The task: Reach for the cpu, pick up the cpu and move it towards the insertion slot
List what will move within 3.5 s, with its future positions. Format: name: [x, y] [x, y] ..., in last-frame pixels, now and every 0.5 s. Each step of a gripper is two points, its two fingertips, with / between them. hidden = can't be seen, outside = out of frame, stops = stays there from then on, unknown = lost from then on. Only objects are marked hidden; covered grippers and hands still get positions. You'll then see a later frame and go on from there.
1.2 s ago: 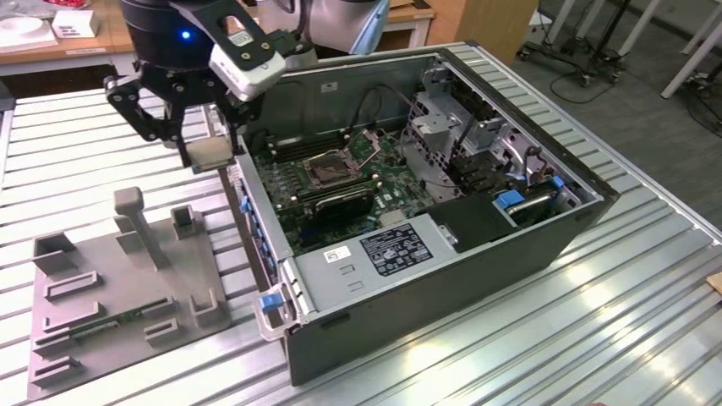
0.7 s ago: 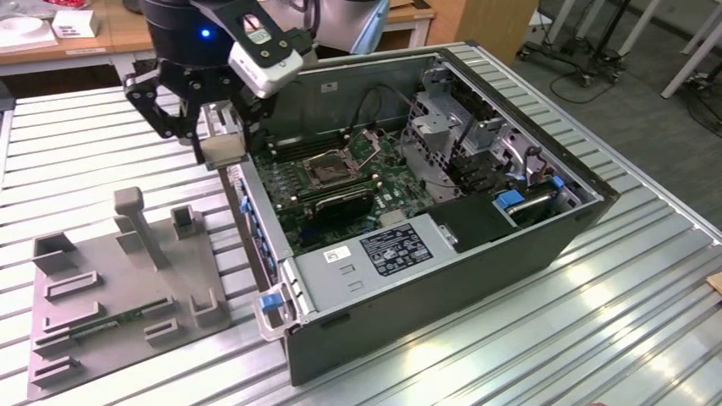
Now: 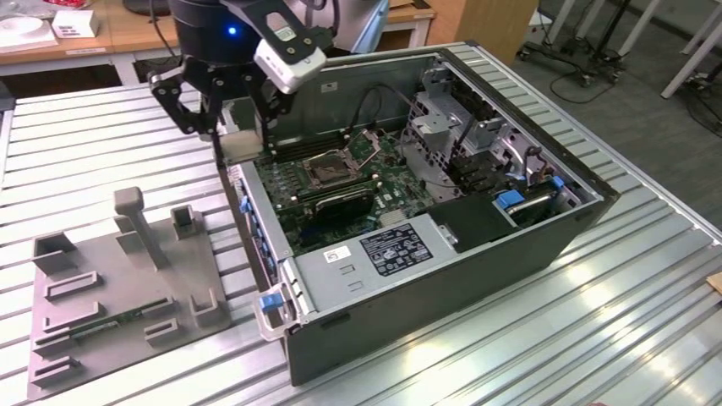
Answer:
square silver CPU: [240, 145] [253, 143] [263, 140] [271, 139] [279, 138] [281, 137] stops
black robot gripper: [219, 157]/[266, 144] [232, 153]/[278, 142] [243, 151]/[287, 140] [250, 150]/[294, 138] [258, 149]/[301, 136] [261, 149]/[303, 136] stops

